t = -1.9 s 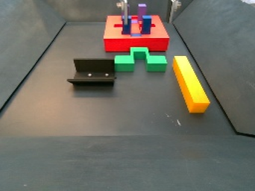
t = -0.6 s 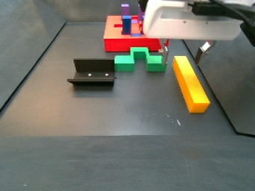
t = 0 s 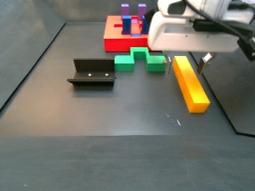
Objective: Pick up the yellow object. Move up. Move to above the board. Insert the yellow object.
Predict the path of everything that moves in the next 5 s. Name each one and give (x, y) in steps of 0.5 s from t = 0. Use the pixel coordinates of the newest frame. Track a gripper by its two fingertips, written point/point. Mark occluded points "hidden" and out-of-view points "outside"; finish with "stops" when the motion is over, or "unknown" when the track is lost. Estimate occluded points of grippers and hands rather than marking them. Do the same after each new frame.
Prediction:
yellow rectangular bar: (190, 83) (190, 83) (190, 83) (191, 83) (193, 82) (195, 81) (192, 81) (200, 69) (218, 25) hidden hidden
gripper: (167, 71)/(197, 72) (172, 76)/(202, 77) (173, 81)/(202, 82) (178, 84)/(196, 84) (180, 83)/(193, 83) (184, 82)/(197, 82) (182, 82)/(195, 82) (187, 68)/(201, 68) (204, 20)/(221, 20) outside outside

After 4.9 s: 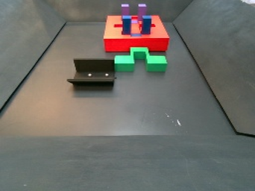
gripper: outside outside outside outside outside outside (126, 1)/(136, 1) (127, 6)/(137, 6) (127, 8)/(137, 7) stops

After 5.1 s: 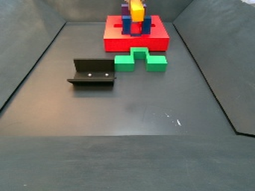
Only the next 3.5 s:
yellow rectangular bar: (136, 8) (135, 10) (135, 15) (134, 19) (135, 21) (135, 22) stops
gripper: (129, 9)/(139, 8) (129, 11)/(138, 10) (127, 16)/(137, 15) (128, 22)/(138, 21) (129, 24)/(138, 24) stops

